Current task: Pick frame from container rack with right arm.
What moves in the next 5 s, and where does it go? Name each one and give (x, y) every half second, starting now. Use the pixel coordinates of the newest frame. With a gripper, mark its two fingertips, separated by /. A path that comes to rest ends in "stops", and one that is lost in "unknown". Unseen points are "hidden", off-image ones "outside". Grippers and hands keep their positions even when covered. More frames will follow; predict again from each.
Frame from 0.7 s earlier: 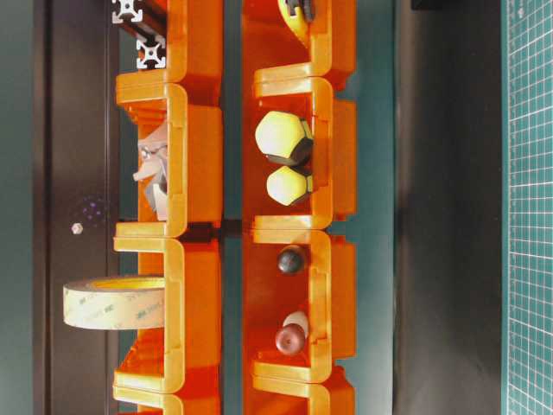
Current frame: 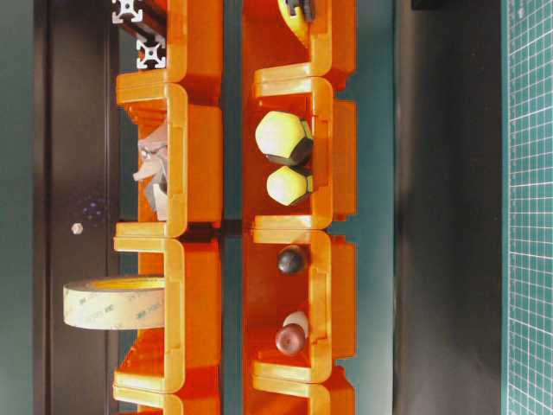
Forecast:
black aluminum extrusion frame: (140, 17) (140, 17) (140, 17) (140, 17) (140, 17) (139, 16) (136, 14) (39, 17) (119, 37) (283, 118) (457, 214)
black robot gripper: outside outside outside outside (97, 27)/(171, 17) (105, 24)/(167, 15) (119, 19)/(161, 12) outside outside outside (407, 204)/(461, 169)

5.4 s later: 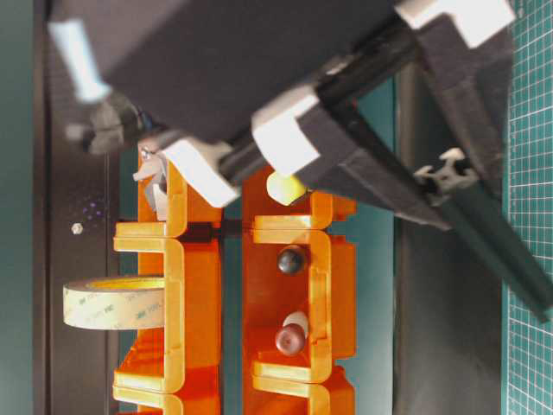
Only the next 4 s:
black aluminum extrusion frame: (492, 234) (539, 197) hidden hidden hidden hidden hidden hidden hidden
black robot gripper: (448, 227)/(499, 197) (515, 211)/(551, 172) (551, 195)/(551, 148) (551, 139)/(551, 91) (342, 87)/(349, 75) outside outside outside outside

